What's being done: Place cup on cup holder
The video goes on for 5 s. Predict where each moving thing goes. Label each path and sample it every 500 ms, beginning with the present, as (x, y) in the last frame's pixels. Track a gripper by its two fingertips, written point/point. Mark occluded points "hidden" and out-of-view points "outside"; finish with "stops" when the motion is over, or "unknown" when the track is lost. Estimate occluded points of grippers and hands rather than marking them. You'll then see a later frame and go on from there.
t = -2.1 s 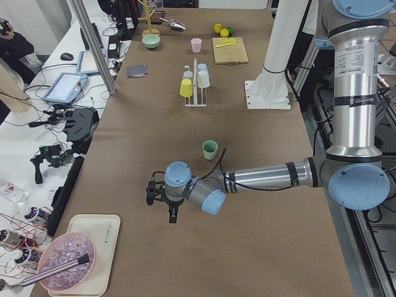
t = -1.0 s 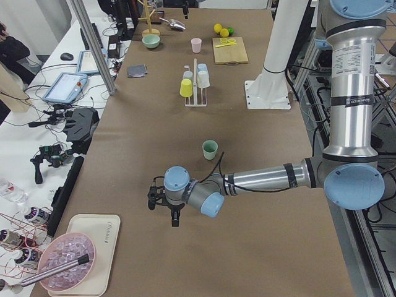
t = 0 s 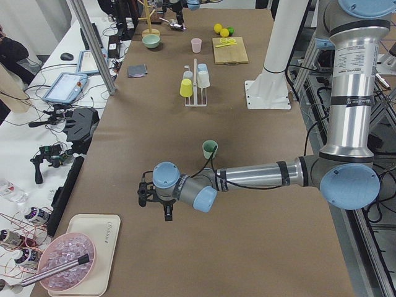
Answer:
left gripper: (168, 221)/(168, 218) (142, 213)/(143, 209) (119, 205)/(119, 200) (126, 192)/(127, 183) (133, 179)/(134, 165) (142, 169)/(142, 154) (150, 160)/(151, 146) (159, 151)/(159, 136) (169, 148)/(169, 134) (180, 151)/(180, 136) (191, 153)/(192, 138)
right gripper: (183, 31)/(183, 28) (182, 36)/(183, 29) (181, 42)/(185, 30) (184, 45)/(188, 35) (188, 48)/(191, 41) (191, 49)/(193, 43) (193, 50)/(195, 44) (195, 51)/(196, 44) (195, 50)/(196, 43) (193, 48)/(194, 41) (191, 46)/(192, 39)

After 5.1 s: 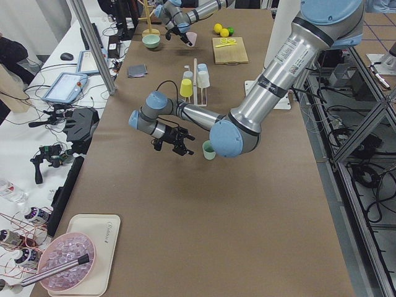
green cup: (210, 150) (211, 150) (212, 151) (213, 151) (214, 150) (211, 150) (195, 149) (173, 149) (142, 147) (117, 124) (94, 95)
pink cup: (191, 40) (187, 39) (183, 38) (180, 38) (178, 34) (175, 31) (173, 31) (173, 34) (175, 42) (177, 48) (180, 55)
left gripper: (192, 153)/(194, 139) (197, 156)/(199, 141) (202, 158)/(204, 143) (207, 160)/(208, 145) (212, 158)/(212, 145) (212, 157)/(211, 145) (196, 157)/(195, 145) (172, 158)/(172, 144) (138, 157)/(141, 142) (114, 134)/(116, 119) (93, 104)/(94, 88)
right gripper: (191, 45)/(192, 38) (187, 43)/(189, 35) (183, 41)/(187, 32) (179, 40)/(184, 29) (176, 37)/(183, 28) (171, 35)/(181, 27) (168, 33)/(179, 27) (167, 34)/(178, 30) (169, 40)/(181, 37) (172, 46)/(183, 44) (175, 53)/(186, 50)

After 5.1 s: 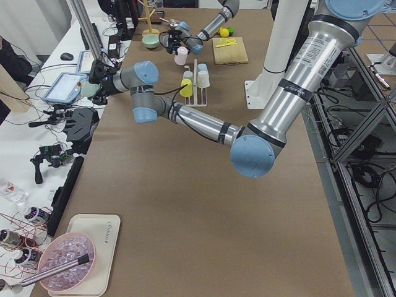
green cup: (90, 90) (122, 80) (154, 70) (180, 63) (187, 65) (194, 67) (198, 69) (198, 71) (199, 73) (201, 80) (203, 87)
pink cup: (181, 56) (182, 60) (183, 64) (185, 67) stops
left gripper: (90, 98)/(90, 82) (121, 88)/(124, 73) (152, 78)/(157, 63) (177, 70)/(183, 57) (184, 72)/(190, 60) (191, 74)/(196, 62) (195, 76)/(200, 65) (195, 78)/(200, 66) (195, 79)/(201, 68) (191, 76)/(195, 64) (183, 74)/(188, 61)
right gripper: (175, 54)/(187, 51) (176, 57)/(188, 54) (177, 61)/(189, 57) (177, 62)/(187, 58) (174, 54)/(179, 51) (171, 47)/(170, 44) (172, 43)/(169, 40) (178, 43)/(176, 40) (184, 43)/(183, 39) (190, 41)/(190, 36) (196, 39)/(197, 34)

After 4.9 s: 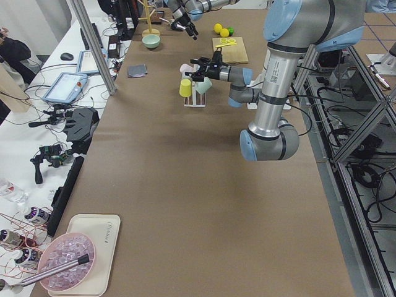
left gripper: (186, 74)/(191, 61) (154, 78)/(161, 66) (123, 83)/(131, 71) (108, 103)/(115, 93) (109, 135)/(112, 130) (129, 178)/(132, 173) (153, 223)/(155, 218) (170, 247)/(172, 242) (177, 240)/(178, 235) (183, 234)/(184, 230) (186, 233)/(186, 229)
right gripper: (196, 40)/(197, 34) (196, 37)/(197, 33) (196, 35)/(196, 31) (197, 30)/(197, 27) (199, 23)/(199, 20) (195, 18)/(195, 16) (191, 14)/(191, 12) (188, 11)/(188, 9) stops

